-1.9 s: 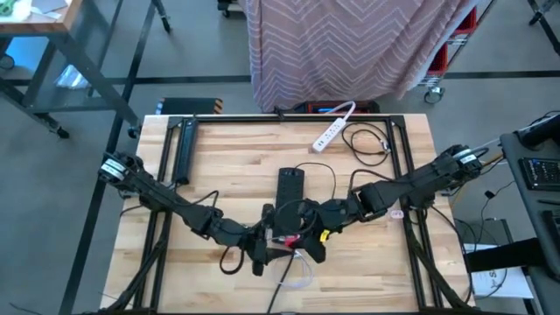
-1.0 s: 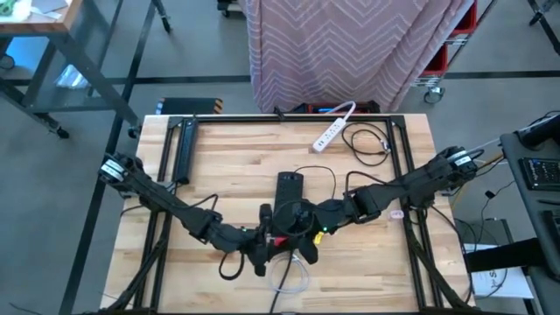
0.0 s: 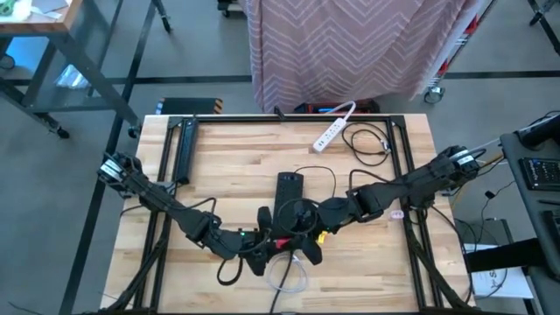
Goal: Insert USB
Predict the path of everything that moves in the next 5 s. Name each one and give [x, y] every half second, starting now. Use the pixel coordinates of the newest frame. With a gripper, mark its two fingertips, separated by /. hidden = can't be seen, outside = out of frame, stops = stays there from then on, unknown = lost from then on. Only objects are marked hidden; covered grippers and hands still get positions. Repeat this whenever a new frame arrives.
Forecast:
red and white USB charger: [281, 243] [278, 243] [278, 231] hidden hidden hidden hidden hidden hidden hidden hidden
robot's left gripper: [293, 240]/[291, 249] [288, 237]/[287, 247] [279, 222]/[279, 230] [283, 220]/[280, 228] [284, 227]/[278, 233] [281, 228]/[274, 231] [282, 230]/[275, 230] [279, 233]/[272, 233] [282, 236]/[275, 236] stops
robot's right gripper: [283, 245]/[283, 237] [289, 241]/[288, 224] [314, 229]/[318, 213] [316, 236]/[319, 223] [315, 227]/[319, 216] [314, 222]/[319, 211] [316, 221]/[321, 211] [315, 221]/[320, 212] [316, 222]/[320, 213] [307, 241]/[309, 234] [298, 240]/[299, 235]

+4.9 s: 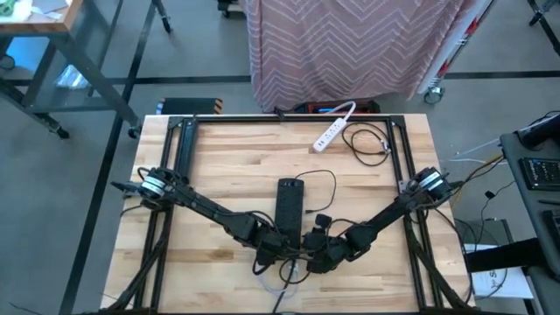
black power strip: [288, 218] [280, 217] [275, 216] [273, 216] [272, 216] [273, 216] [273, 217] [274, 217] [274, 218] [270, 221] [263, 214]
white USB cable: [278, 274] [275, 274] [271, 274] [269, 273] [268, 273] [268, 273] [269, 273] [270, 273] [270, 274] [270, 276] [267, 268]
short black USB cable: [320, 188] [312, 187] [304, 186] [304, 186] [304, 186] [304, 186] [304, 186] [304, 186] [304, 187] [300, 189] [291, 186]
robot's left gripper: [283, 239]/[275, 239] [277, 237]/[269, 238] [275, 237]/[264, 240] [272, 233]/[261, 237] [270, 232]/[258, 236] [269, 231]/[257, 236] [267, 232]/[260, 235] [269, 234]/[262, 237] [271, 235]/[264, 237] [269, 237]/[262, 240] [261, 229]/[254, 233]
robot's right gripper: [299, 241]/[301, 235] [293, 237]/[293, 232] [289, 235]/[290, 230] [289, 236]/[290, 230] [289, 236]/[290, 231] [289, 237]/[290, 231] [289, 235]/[290, 231] [289, 235]/[290, 231] [290, 235]/[290, 231] [286, 237]/[286, 233] [275, 233]/[276, 230]

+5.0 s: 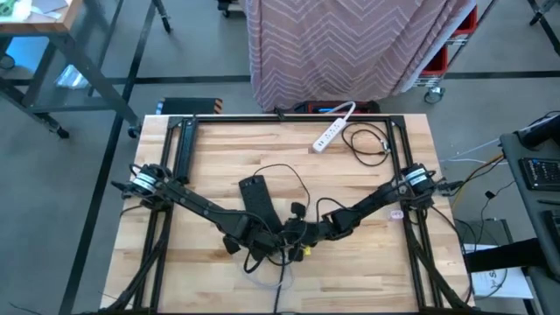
black power strip: [263, 214] [262, 214] [258, 211] [260, 212] [261, 212] [262, 213] [261, 213] [260, 213] [261, 211] [272, 197] [290, 186]
red and white USB charger: hidden hidden hidden hidden hidden hidden hidden hidden hidden [267, 210] [279, 201]
white USB cable: [267, 268] [266, 267] [263, 263] [265, 264] [267, 265] [269, 265] [269, 265] [269, 266] [269, 265] [271, 250] [277, 234]
short black USB cable: [291, 186] [288, 185] [285, 183] [285, 182] [285, 182] [285, 182] [284, 182] [282, 181] [282, 180] [299, 174] [321, 169]
robot's left gripper: [261, 229]/[254, 233] [260, 228]/[253, 232] [258, 226]/[251, 230] [259, 227]/[253, 231] [262, 231]/[256, 235] [265, 228]/[255, 237] [265, 231]/[259, 236] [271, 235]/[266, 240] [278, 223]/[269, 237] [254, 212]/[250, 228] [242, 211]/[242, 223]
robot's right gripper: [275, 233]/[276, 230] [279, 239]/[279, 236] [265, 240]/[265, 240] [265, 241]/[265, 241] [264, 241]/[264, 241] [265, 242]/[265, 242] [265, 242]/[265, 242] [265, 243]/[265, 243] [265, 241]/[265, 241] [268, 223]/[268, 223] [282, 205]/[282, 205]

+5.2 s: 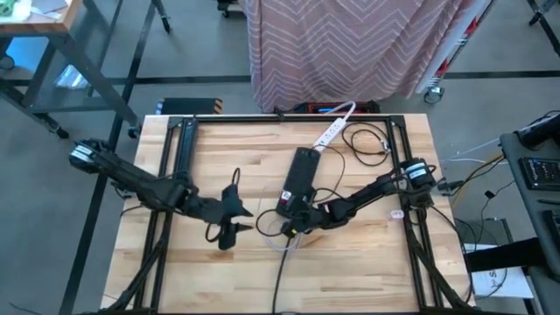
black power strip: [297, 183] [302, 185] [302, 185] [302, 185] [302, 185] [302, 185] [299, 188] [299, 193] [298, 196] [297, 202] [295, 216]
red and white USB charger: [285, 197] [289, 198] [289, 198] [289, 198] [288, 198] [288, 198] [286, 201] [287, 205] hidden hidden [289, 242]
white USB cable: [280, 228] [282, 227] [282, 227] [282, 227] [281, 227] [281, 227] [280, 230] [281, 238] [280, 242] [281, 250] [283, 269]
short black USB cable: [330, 168] [338, 172] [338, 172] [338, 172] [338, 172] [338, 172] [335, 173] [334, 176] [333, 178] [330, 180] [324, 185]
robot's left gripper: [252, 217]/[252, 227] [260, 200]/[261, 208] [262, 201]/[262, 207] [264, 197]/[265, 202] [267, 186]/[268, 190] stops
robot's right gripper: [284, 204]/[284, 204] [286, 206]/[286, 206] [286, 206]/[286, 206] [285, 206]/[285, 206] [285, 206]/[285, 206] [284, 206]/[284, 206] [279, 207]/[279, 207] [272, 233]/[272, 233] [275, 237]/[275, 237] [274, 237]/[274, 237] [284, 271]/[284, 271]

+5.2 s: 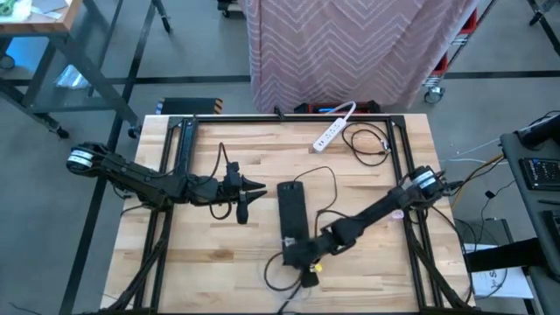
black power strip: [294, 221] [299, 187] [297, 181] [294, 192] [294, 195] stops
red and white USB charger: [289, 242] hidden hidden hidden hidden [284, 214] stops
white USB cable: [283, 277] [279, 239] [280, 229] [280, 240] [280, 244] stops
short black USB cable: [321, 187] [334, 173] [333, 168] [329, 173] stops
robot's right gripper: [284, 264]/[284, 264] [280, 208]/[280, 208] [276, 195]/[276, 195] [275, 206]/[275, 206] [283, 246]/[283, 246] [305, 267]/[305, 267] [347, 229]/[347, 229] [386, 221]/[389, 208] [397, 223]/[396, 205] [397, 224]/[397, 210] [399, 219]/[398, 214]

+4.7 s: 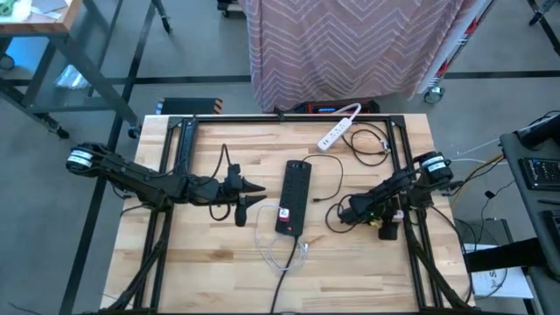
white charger block: hidden hidden hidden hidden [297, 248] [295, 247] [293, 245] [292, 243] [290, 238] [281, 234] [253, 212]
robot's left gripper: [266, 189]/[267, 195] [266, 189]/[267, 196] [269, 206]/[268, 215] [267, 238]/[263, 253] [297, 239]/[292, 255] [310, 244]/[304, 260] [304, 239]/[301, 250] [302, 237]/[300, 248] [299, 233]/[298, 244] [287, 226]/[287, 238] [257, 205]/[259, 217]
robot's right gripper: [400, 222]/[400, 211] [393, 220]/[393, 214] [343, 232]/[344, 226] [299, 255]/[296, 248] [293, 256]/[290, 251] [293, 254]/[290, 248] [291, 250]/[289, 245] [290, 251]/[288, 245] [289, 249]/[287, 242] [285, 246]/[281, 229] [280, 235]/[278, 214]

